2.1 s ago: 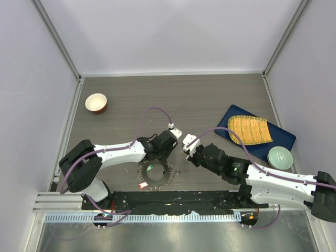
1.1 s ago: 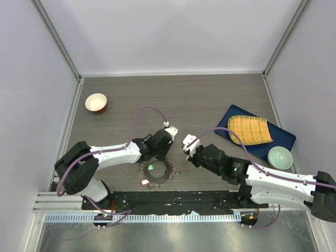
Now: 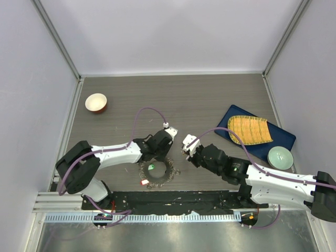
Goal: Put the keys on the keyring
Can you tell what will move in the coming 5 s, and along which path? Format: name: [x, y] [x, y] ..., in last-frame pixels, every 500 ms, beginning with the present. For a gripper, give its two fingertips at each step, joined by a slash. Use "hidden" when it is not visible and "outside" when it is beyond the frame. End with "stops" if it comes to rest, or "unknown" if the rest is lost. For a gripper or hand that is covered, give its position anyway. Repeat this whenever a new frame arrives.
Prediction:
large metal keyring disc: [156, 170] [159, 170] [161, 171] [163, 172] [161, 175] stops
robot's left gripper: [163, 155]/[163, 155] [165, 151]/[165, 151] [170, 156]/[170, 156] [171, 158]/[171, 158] [170, 163]/[170, 163] [170, 165]/[170, 165] [170, 165]/[170, 165] [171, 166]/[171, 166] [171, 166]/[172, 168] [173, 167]/[174, 167] [169, 162]/[169, 162]
robot's right gripper: [185, 151]/[185, 151] [185, 152]/[185, 152] [183, 151]/[183, 151] [181, 155]/[181, 155] [178, 160]/[178, 160] [178, 164]/[178, 164] [184, 156]/[184, 156] stops

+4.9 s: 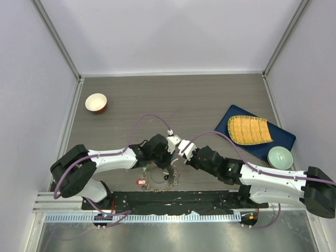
key with blue head: [173, 157] hidden hidden hidden hidden hidden hidden hidden hidden hidden [166, 160]
robot's left gripper: [170, 163]/[170, 163] [167, 160]/[168, 161] [166, 159]/[169, 162] [167, 160]/[169, 161] [168, 160]/[168, 160] [165, 155]/[170, 160] [169, 155]/[173, 159] [169, 157]/[172, 161] [169, 159]/[171, 162] [169, 161]/[169, 161] [169, 164]/[169, 164]

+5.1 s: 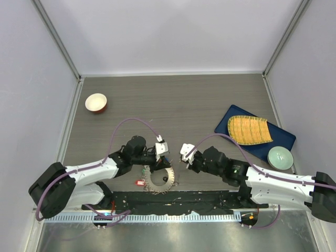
large metal keyring disc: [159, 177] [164, 175] [162, 171] [160, 168] stops
key with red tag: [140, 183] [145, 180] [145, 182] stops
key with green tag: [144, 171] [157, 174] [156, 173] stops
key with black tag: [165, 178] [175, 182] [176, 181] [176, 180] [176, 175] stops
robot's left gripper: [170, 165]/[170, 165] [173, 164]/[173, 164] [171, 158]/[171, 158] [168, 153]/[168, 153] [167, 151]/[167, 151] [164, 147]/[168, 150] [163, 145]/[166, 146] [165, 148]/[169, 149] [163, 150]/[167, 151] stops
robot's right gripper: [182, 159]/[182, 159] [179, 163]/[179, 163] [185, 157]/[185, 157] [190, 150]/[190, 150] stops

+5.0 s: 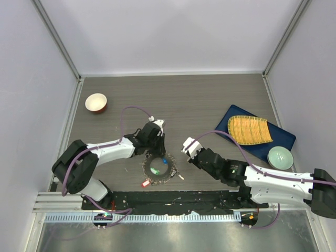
large metal keyring disc: [159, 167] [160, 167] [162, 166] [165, 163] [166, 167] stops
key with blue head: [165, 161] [165, 161] [165, 161] hidden [180, 156] [181, 156] [182, 156] stops
robot's left gripper: [163, 151]/[165, 151] [163, 151]/[165, 152] [164, 151]/[164, 151] [172, 149]/[172, 149] [175, 153]/[175, 154] [174, 153]/[179, 158] [174, 154]/[179, 157] [174, 156]/[178, 158] [176, 155]/[180, 158] stops
robot's right gripper: [192, 152]/[192, 152] [192, 152]/[192, 152] [192, 152]/[192, 152] [190, 151]/[190, 151] [190, 152]/[190, 152] [198, 146]/[199, 145] stops

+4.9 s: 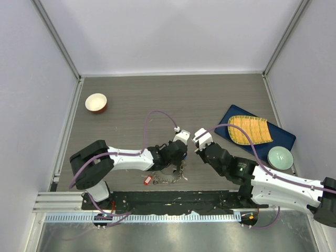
key with red tag: [148, 180] [148, 180] [147, 180] [147, 180] [154, 174] stops
key with green tag: hidden hidden hidden [160, 168] [167, 164] [170, 164] stops
key with blue head: [184, 157] [185, 157] [185, 157] hidden [178, 160] stops
key with black tag: [175, 171] [175, 171] [175, 171] [175, 173] [179, 179] [180, 180] [180, 181] [179, 181] [178, 181] stops
robot's left gripper: [178, 155]/[182, 156] [178, 156]/[181, 158] [179, 157]/[179, 157] [172, 151]/[172, 152] [176, 157]/[176, 157] stops
robot's right gripper: [200, 145]/[200, 145] [200, 145]/[200, 145] [200, 145]/[200, 145] [194, 150]/[194, 150] [185, 154]/[185, 154] [182, 159]/[182, 159] stops

